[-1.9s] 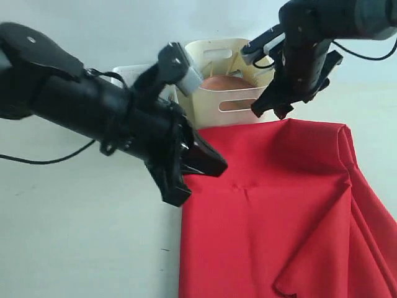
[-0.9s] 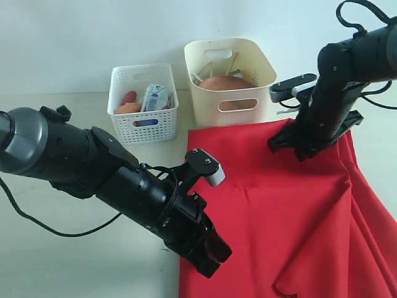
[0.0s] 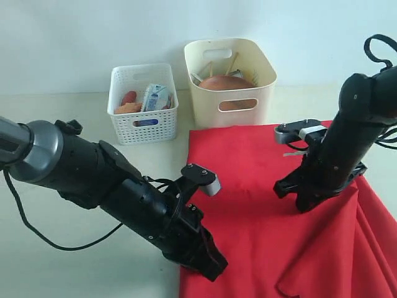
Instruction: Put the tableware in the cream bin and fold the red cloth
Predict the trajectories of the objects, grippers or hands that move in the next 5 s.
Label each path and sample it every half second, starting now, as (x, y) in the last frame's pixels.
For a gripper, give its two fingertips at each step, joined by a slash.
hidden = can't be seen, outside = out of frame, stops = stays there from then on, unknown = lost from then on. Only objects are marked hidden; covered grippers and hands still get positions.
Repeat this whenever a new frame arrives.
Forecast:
red cloth: (283, 214) (290, 217) (290, 217) (290, 217) (290, 217) (290, 217) (290, 217) (290, 217) (303, 215) (337, 211) (348, 206)
robot's left gripper: (223, 270)/(224, 271) (223, 270)/(224, 270) (222, 220)/(222, 220) (143, 96)/(144, 96) (54, 143)/(54, 144) outside outside stops
robot's right gripper: (299, 213)/(302, 212) (373, 289)/(376, 288) outside (369, 182)/outside (352, 204)/(391, 219) (349, 201)/(387, 217) (339, 209)/(376, 218) (342, 219)/(357, 221) (378, 225)/(379, 225) outside outside

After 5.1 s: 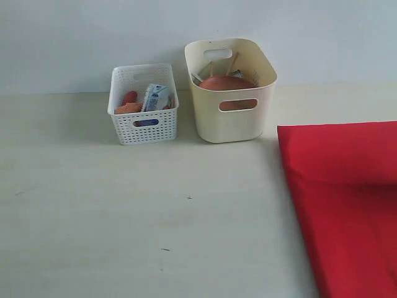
red cloth: (349, 205) (349, 205) (349, 205) (349, 201) (344, 177) (340, 153) (336, 139) stops
robot's right gripper: outside outside (394, 205)/(395, 205) (384, 210)/(385, 210) (367, 173)/(367, 174) (342, 144)/(342, 145) (334, 136)/(334, 136) (370, 97)/(370, 97) outside outside outside

